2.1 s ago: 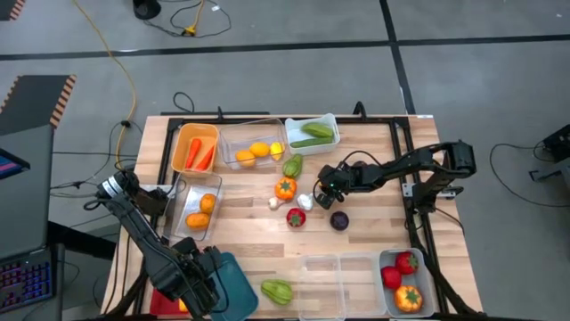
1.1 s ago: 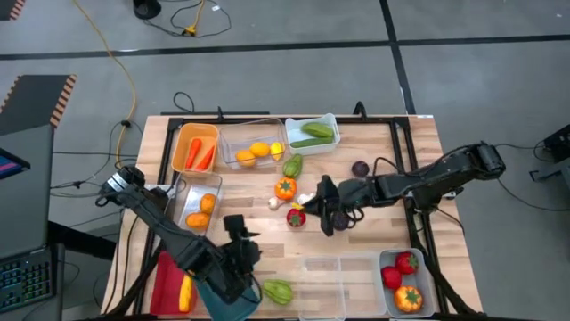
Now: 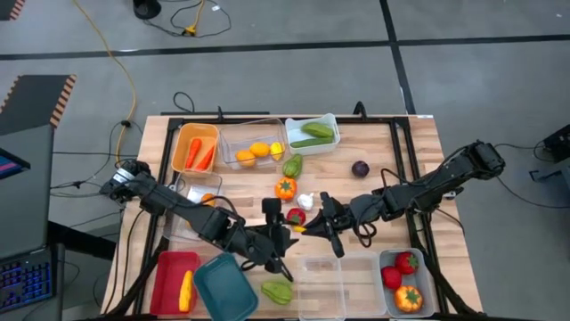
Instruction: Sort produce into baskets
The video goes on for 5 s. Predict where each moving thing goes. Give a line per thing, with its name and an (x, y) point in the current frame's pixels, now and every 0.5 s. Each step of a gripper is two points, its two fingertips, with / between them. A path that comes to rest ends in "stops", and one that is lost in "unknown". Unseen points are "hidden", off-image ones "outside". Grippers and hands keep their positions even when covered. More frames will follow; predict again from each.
small yellow chili pepper: (300, 229) (300, 229) (300, 229) (293, 232) (238, 271) hidden hidden hidden hidden (193, 279) (193, 278)
robot's left gripper: (298, 224)/(299, 238) (299, 224)/(299, 229) (299, 225)/(299, 228) (296, 228)/(296, 231) (238, 268)/(237, 271) (190, 283)/(190, 286) (174, 282)/(175, 288) (175, 276)/(179, 292) (205, 272)/(208, 292) (260, 270)/(259, 291) (275, 280)/(270, 299)

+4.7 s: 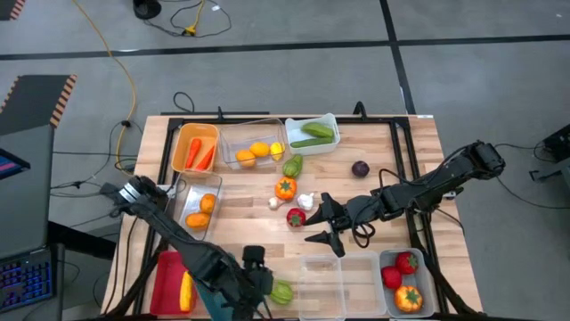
green chayote: (277, 291) (277, 291) (277, 291) (277, 291) hidden hidden hidden hidden hidden (230, 280) (228, 281)
robot's left gripper: (269, 277)/(265, 298) (277, 281)/(272, 300) (280, 280)/(275, 298) (279, 279)/(275, 299) (285, 277)/(281, 304) (286, 280)/(281, 306) (284, 279)/(280, 304) (281, 280)/(277, 301) (265, 271)/(260, 294) (242, 277)/(235, 302) (239, 275)/(235, 300)

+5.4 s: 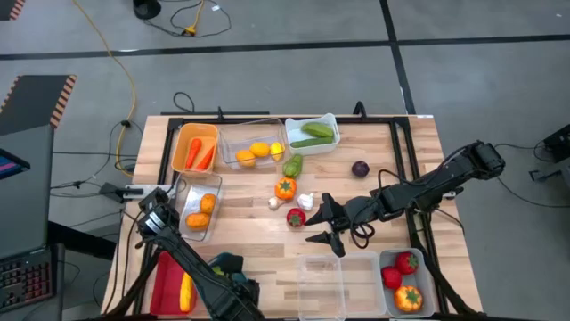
robot's left gripper: (231, 273)/(226, 301) (262, 241)/(259, 267) (286, 182)/(291, 205) (293, 153)/(307, 171) (285, 157)/(302, 169) (284, 162)/(303, 170) (284, 164)/(303, 171) (287, 164)/(303, 170) (289, 164)/(303, 170) (300, 166)/(311, 177) (305, 173)/(312, 189)
robot's right gripper: (306, 240)/(304, 224) (306, 226)/(305, 211) (326, 179)/(329, 164) (334, 153)/(341, 140) (333, 146)/(341, 135) (332, 147)/(341, 136) (332, 147)/(341, 136) (332, 147)/(341, 136) (332, 147)/(341, 136) (332, 147)/(341, 136) (343, 142)/(351, 131)

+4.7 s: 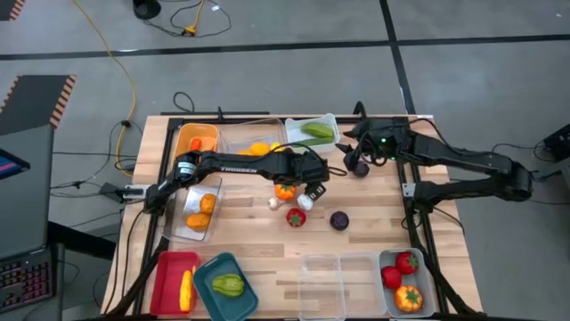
green chayote: hidden hidden (281, 259) hidden hidden hidden hidden (235, 308) stops
robot's left gripper: (302, 167)/(313, 179) (301, 182)/(306, 199) (273, 233)/(273, 253) (247, 279)/(244, 302) (231, 296)/(229, 319) (227, 291)/(224, 319) (233, 282)/(231, 309) (251, 261)/(249, 286) (279, 237)/(276, 261) (284, 220)/(281, 243) (277, 205)/(274, 229)
robot's right gripper: (335, 145)/(343, 134) (344, 141)/(353, 130) (343, 146)/(351, 134) (339, 167)/(344, 155) (339, 178)/(343, 164) stops

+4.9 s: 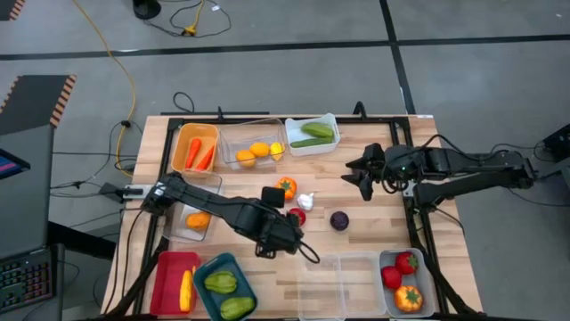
dark purple round fruit: (360, 169) (360, 169) (360, 169) (360, 169) hidden hidden hidden hidden (358, 242) (367, 264) (369, 272)
robot's left gripper: (280, 208)/(276, 232) (269, 200)/(270, 223) (265, 194)/(267, 216) (270, 189)/(273, 210) stops
robot's right gripper: (341, 177)/(346, 165) (340, 180)/(346, 164) (337, 184)/(346, 166) (347, 168)/(362, 154) (353, 166)/(369, 154) (353, 176)/(369, 163) (355, 175)/(366, 166) (344, 190)/(354, 179) (355, 249)/(363, 236) (366, 277)/(373, 262) (367, 283)/(376, 264)

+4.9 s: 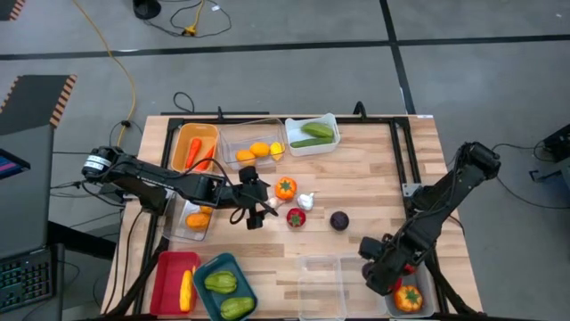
dark purple round fruit: (370, 271) (365, 277) (360, 283) (355, 288) stops
robot's left gripper: (270, 187)/(274, 208) (271, 187)/(274, 208) (280, 189)/(285, 210) (290, 203)/(292, 226) (300, 209)/(300, 230) (298, 208)/(299, 229) (297, 210)/(297, 226) (298, 207)/(299, 224) (295, 206)/(298, 224) (302, 207)/(305, 226) (305, 209)/(308, 229)
robot's right gripper: (369, 283)/(376, 266) (363, 279)/(373, 261) (356, 272)/(365, 253) (346, 264)/(353, 245) (343, 261)/(349, 241) (342, 262)/(348, 242) (339, 263)/(345, 243) (321, 249)/(329, 230) (299, 224)/(309, 210) stops

